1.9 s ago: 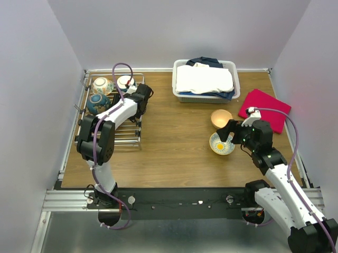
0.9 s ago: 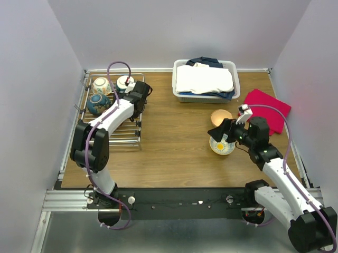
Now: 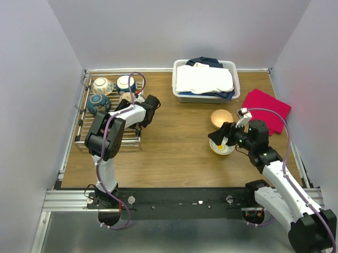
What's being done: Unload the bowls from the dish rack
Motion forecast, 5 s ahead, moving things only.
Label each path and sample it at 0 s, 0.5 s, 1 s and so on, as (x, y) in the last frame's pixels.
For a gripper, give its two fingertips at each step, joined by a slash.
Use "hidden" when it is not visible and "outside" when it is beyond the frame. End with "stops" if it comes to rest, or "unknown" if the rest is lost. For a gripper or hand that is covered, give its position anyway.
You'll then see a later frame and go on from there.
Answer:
red bowl with white interior: hidden hidden hidden hidden (114, 120) (113, 118) (115, 111) (126, 109) (136, 108) (146, 107) (149, 112)
robot's left gripper: (110, 117)/(121, 124) (109, 117)/(121, 124) (109, 117)/(120, 124) (109, 120)/(119, 124) (110, 118)/(122, 121) (107, 111)/(121, 111) (108, 104)/(123, 101) (120, 106)/(134, 101) (130, 106)/(143, 100) (137, 107)/(148, 102) (136, 109)/(148, 105)
robot's right gripper: (209, 135)/(222, 133) (209, 135)/(222, 134) (209, 135)/(222, 134) (210, 135)/(223, 134) (207, 137)/(218, 134) (195, 130)/(204, 128) (170, 119)/(178, 118) (153, 110)/(159, 112) (148, 108)/(153, 112) (147, 111)/(150, 114) (150, 114)/(150, 114)

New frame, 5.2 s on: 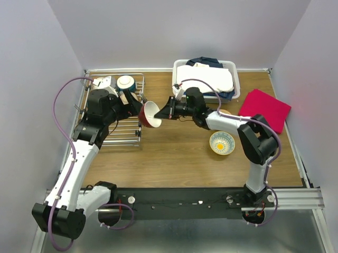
red bowl with white interior: (150, 114) (178, 117) (195, 119) stops
robot's left gripper: (125, 108)/(142, 104) (107, 110)/(126, 107) (106, 113)/(125, 110) (106, 113)/(126, 111) (110, 113)/(128, 109) (109, 108)/(122, 98) (114, 107)/(125, 97) (110, 111)/(121, 100) (101, 118)/(116, 108) (107, 105)/(124, 101) (116, 98)/(131, 105)
robot's right gripper: (156, 116)/(156, 116) (194, 118)/(194, 118) (206, 122)/(206, 122) (200, 117)/(207, 117) (199, 104)/(214, 104) (202, 115)/(217, 113) (202, 116)/(218, 113) (201, 117)/(216, 114) stops

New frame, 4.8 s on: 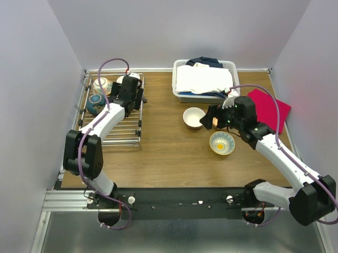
robot's left gripper: (115, 99)/(132, 103) (119, 101)/(132, 110) (118, 100)/(130, 110) (119, 100)/(130, 110) (120, 100)/(131, 111) (120, 101)/(130, 110) (122, 101)/(131, 109) (124, 102)/(131, 108) (118, 103)/(132, 112) (120, 98)/(134, 106) (120, 101)/(133, 109)

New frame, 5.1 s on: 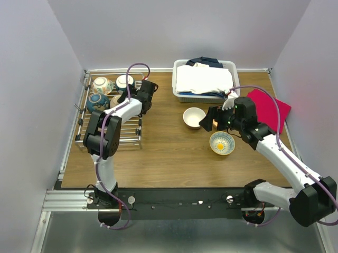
beige bowl with white interior: (120, 104) (120, 104) (120, 103) (119, 103) (117, 105) (115, 108) (113, 110) hidden (114, 118) (111, 120) (106, 121)
robot's left gripper: (119, 101)/(132, 109) (118, 102)/(131, 110) (118, 102)/(130, 111) (119, 102)/(130, 110) (117, 102)/(129, 109) (115, 106)/(127, 112) (114, 108)/(126, 113) (110, 101)/(124, 103) (121, 97)/(123, 97) (103, 111)/(114, 107) (89, 128)/(103, 120)
robot's right gripper: (200, 122)/(215, 119) (200, 122)/(215, 119) (200, 122)/(215, 119) (200, 122)/(215, 119) (200, 122)/(215, 119) (199, 123)/(213, 120) (193, 122)/(205, 119) (176, 122)/(185, 120) (154, 118)/(159, 115) (151, 123)/(157, 117) (161, 131)/(169, 123)

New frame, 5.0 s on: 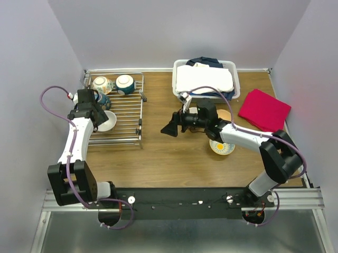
beige bowl with white interior: (106, 121) (106, 121) (113, 114) (139, 112) (166, 121) (178, 122) (193, 119) (194, 111) (197, 107) (196, 111) (193, 113)
robot's left gripper: (89, 128)/(103, 120) (92, 130)/(98, 126) (95, 123)/(95, 123) (129, 113)/(129, 113) (158, 120)/(158, 120) (167, 117)/(167, 118) (142, 104)/(161, 106) (119, 111)/(138, 110) (116, 113)/(135, 112) stops
robot's right gripper: (161, 131)/(169, 123) (166, 136)/(174, 128) (170, 132)/(181, 124) (173, 119)/(187, 114) (172, 119)/(186, 117) (185, 123)/(185, 123) (202, 120)/(203, 120) (203, 113)/(204, 113) (207, 109)/(207, 109) (205, 113)/(206, 113) (200, 118)/(201, 118)

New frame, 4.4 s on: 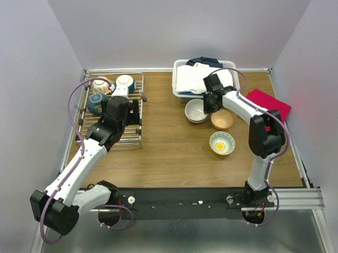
red bowl with white interior: (196, 114) (193, 117) (190, 119) stops
beige bowl with white interior: (196, 110) (193, 113) (190, 115) stops
robot's left gripper: (115, 113)/(135, 113) (116, 113)/(136, 114) (116, 113)/(136, 114) (115, 113)/(134, 114) (102, 107)/(121, 107) (98, 102)/(114, 105) (99, 97)/(114, 101) (99, 98)/(112, 104) (98, 98)/(111, 104) (99, 100)/(111, 106) (101, 100)/(115, 104)
robot's right gripper: (206, 113)/(206, 113) (201, 118)/(202, 118) (192, 120)/(200, 120) (191, 112)/(206, 111) (199, 111)/(215, 109) (199, 114)/(215, 111) (198, 115)/(213, 112) (198, 116)/(213, 112) (198, 117)/(213, 112) (198, 120)/(213, 114) (197, 123)/(211, 118)

